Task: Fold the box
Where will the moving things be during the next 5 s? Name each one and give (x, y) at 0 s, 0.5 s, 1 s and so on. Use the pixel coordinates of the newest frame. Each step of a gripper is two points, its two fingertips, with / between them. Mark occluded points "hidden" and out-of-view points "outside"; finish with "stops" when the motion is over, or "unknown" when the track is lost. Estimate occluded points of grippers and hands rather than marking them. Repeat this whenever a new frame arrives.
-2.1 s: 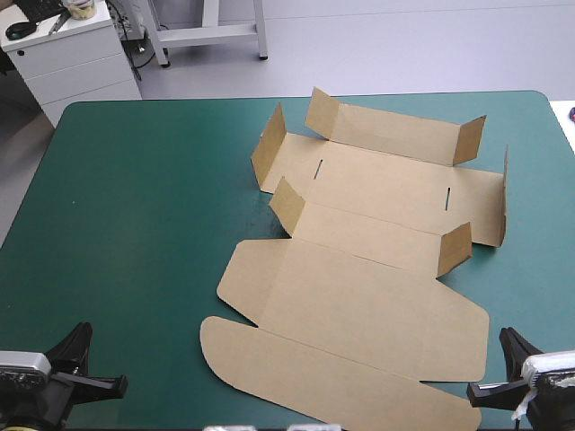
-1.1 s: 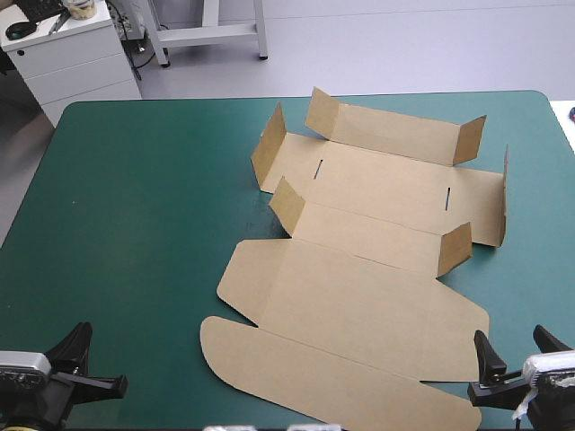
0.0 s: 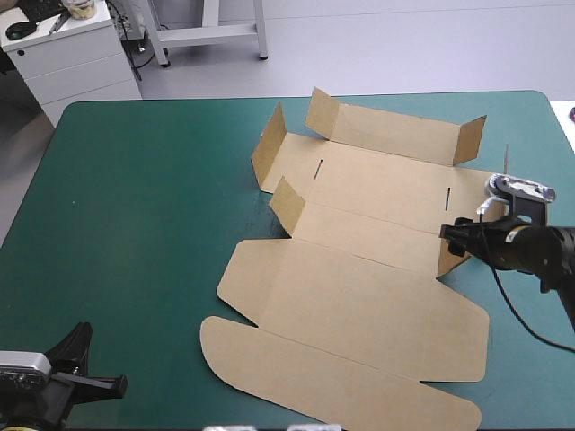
brown cardboard box: (361, 262) (361, 262) (361, 262) (344, 268) (328, 273) (312, 279) (309, 287) stops
left gripper: (82, 324)/(88, 324) (82, 324)/(88, 324) (82, 324)/(88, 324) (82, 324)/(88, 324) (82, 324)/(88, 324) (82, 324)/(88, 324) (82, 324)/(88, 324) (82, 324)/(88, 324) (73, 324)/(96, 325) (57, 327)/(109, 328) (73, 325)/(119, 332)
right gripper: (456, 246)/(503, 251) (440, 239)/(482, 255) (444, 250)/(451, 253) (409, 230)/(415, 233) (375, 211)/(380, 214) (341, 192)/(344, 196) (312, 199)/(314, 203) (312, 177)/(310, 199) (331, 158)/(345, 168) (339, 165)/(378, 157) (368, 210)/(409, 202)

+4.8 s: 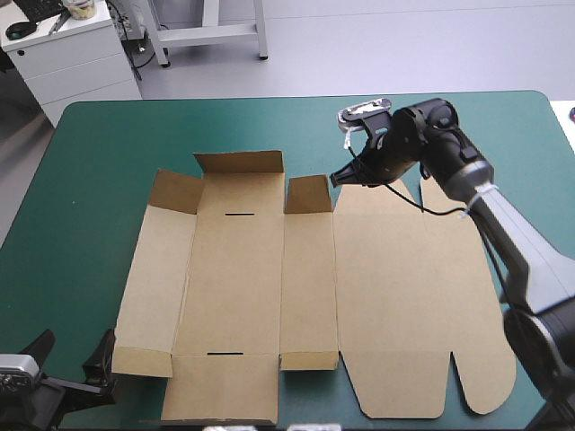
brown cardboard box: (308, 288) (308, 288) (308, 288) (308, 288) (309, 288) (313, 287) (306, 280) (285, 279) (306, 283) (318, 284) (320, 288)
left gripper: (49, 331)/(111, 330) (102, 317)/(128, 334) (141, 304)/(137, 336) (133, 294)/(135, 321) (151, 302)/(165, 311) (164, 309)/(178, 309) (154, 290)/(158, 293) (155, 231)/(158, 234) (217, 181)/(219, 185) (255, 172)/(256, 176) (262, 180)/(263, 185)
right gripper: (344, 181)/(385, 174) (397, 244)/(438, 235) (445, 306)/(487, 295) (465, 345)/(506, 335) (477, 361)/(497, 355) (484, 371)/(491, 367) (484, 371)/(491, 367) (481, 373)/(488, 369) (472, 377)/(479, 374) stops

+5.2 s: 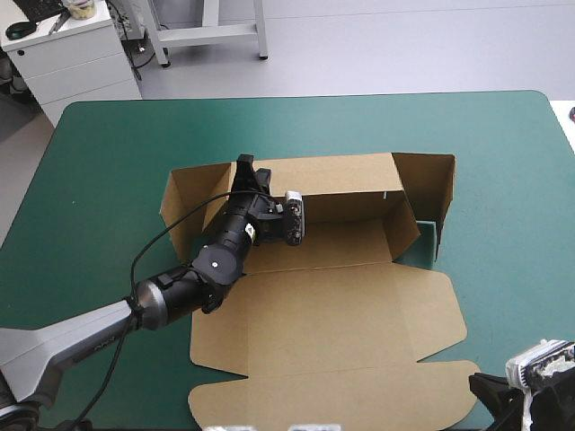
right gripper: (471, 378)/(477, 374) (455, 385)/(494, 367) (462, 367)/(515, 355) (462, 365)/(516, 355) (473, 303)/(525, 306) (458, 207)/(501, 210) (453, 166)/(495, 170) (447, 159)/(491, 166) (450, 180)/(492, 190) (458, 185)/(499, 198) (449, 195)/(485, 209)

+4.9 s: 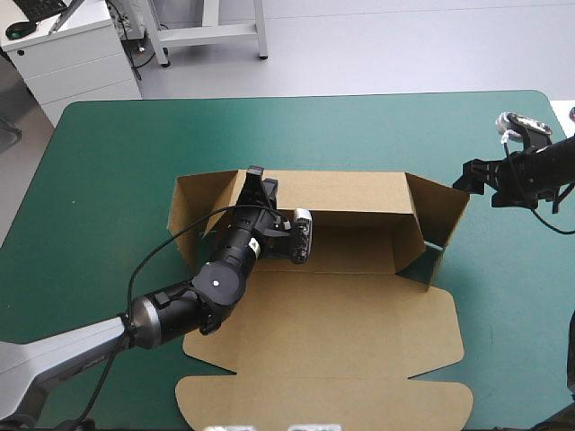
right gripper: (455, 188)/(494, 203) (431, 217)/(454, 228) (408, 247)/(414, 253) (389, 259)/(393, 264) (370, 251)/(373, 257) (378, 183)/(381, 189) (452, 159)/(493, 164) (436, 182)/(476, 188) (419, 206)/(445, 211) (401, 229)/(415, 235) (388, 246)/(394, 248)

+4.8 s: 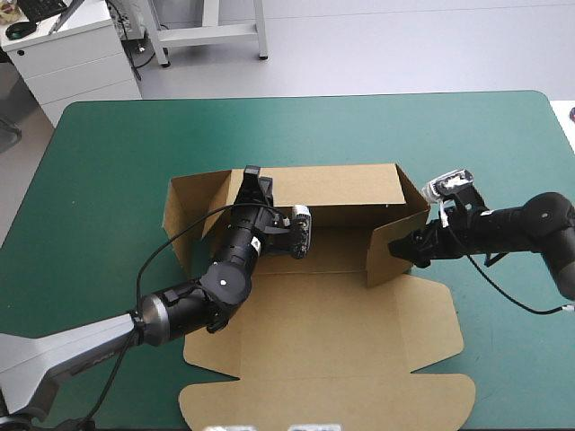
brown cardboard box: (314, 295) (314, 297) (314, 299) (314, 297) (318, 285) (322, 272) (324, 264) (325, 269) (325, 273) (325, 283) (323, 298)
left gripper: (263, 190)/(264, 195) (264, 190)/(264, 195) (264, 190)/(265, 195) (265, 192)/(266, 198) (268, 200)/(268, 214) (271, 208)/(271, 230) (258, 211)/(258, 238) (196, 200)/(197, 225) (134, 190)/(135, 212) (105, 194)/(109, 215) (111, 213)/(119, 233)
right gripper: (389, 245)/(394, 251) (386, 246)/(394, 242) (384, 248)/(395, 232) (382, 245)/(395, 222) (383, 227)/(394, 211) (383, 208)/(393, 200) (383, 195)/(391, 191) (382, 197)/(390, 192) (381, 198)/(388, 193) (390, 206)/(397, 203) (409, 220)/(416, 222)

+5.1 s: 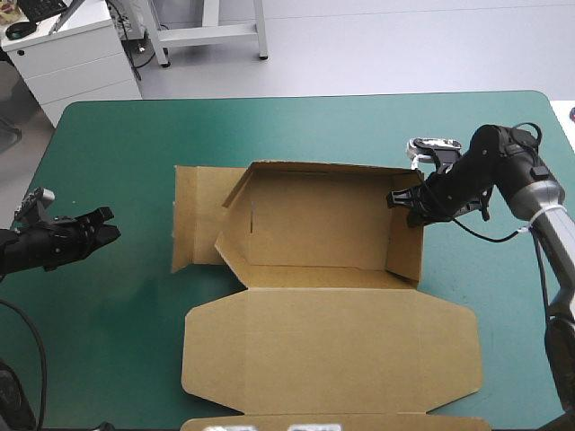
brown cardboard box: (323, 298) (327, 294) (320, 292) (320, 291) (320, 291) (320, 291) (320, 291) (317, 297) (335, 283) (328, 265) (334, 268)
left gripper: (111, 213)/(119, 233) (110, 211)/(119, 232) (110, 210)/(119, 231) (109, 210)/(118, 231) (108, 209)/(117, 230) (108, 208)/(117, 229) (108, 207)/(117, 228) (108, 207)/(117, 228) (113, 214)/(120, 232) (135, 217)/(140, 230) (184, 208)/(187, 218)
right gripper: (409, 222)/(415, 224) (400, 208)/(408, 210) (389, 211)/(420, 213) (401, 198)/(443, 196) (395, 206)/(438, 206) (387, 217)/(429, 221) (381, 227)/(419, 233) (395, 231)/(404, 230) (415, 201)/(421, 200) (412, 185)/(418, 184) (401, 182)/(407, 182)

